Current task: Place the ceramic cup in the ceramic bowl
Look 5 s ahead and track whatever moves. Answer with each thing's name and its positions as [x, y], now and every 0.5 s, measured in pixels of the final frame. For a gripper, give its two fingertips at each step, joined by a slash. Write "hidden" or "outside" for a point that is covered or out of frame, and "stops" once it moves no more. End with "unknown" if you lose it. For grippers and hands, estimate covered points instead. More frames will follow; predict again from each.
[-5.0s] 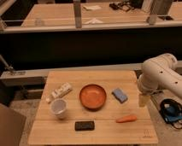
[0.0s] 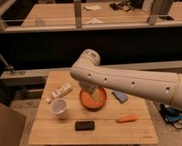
white ceramic cup: [59, 108] [60, 107] [62, 107] [63, 106] [64, 105] [65, 105] [67, 104] [68, 103] [69, 102] [70, 102] [72, 101]
robot's right gripper: [96, 101]/[80, 86] [89, 102]/[72, 88] [87, 105]/[69, 93] [85, 107]/[66, 96] [81, 108]/[62, 100] [77, 110]/[58, 103] [75, 112]/[59, 106] [74, 113]/[60, 109] [72, 111]/[65, 109] [76, 105]/[73, 104] [78, 102]/[75, 101]

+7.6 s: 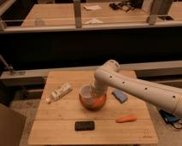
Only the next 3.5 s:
white ceramic cup: [88, 95] [90, 96] [90, 98] stops

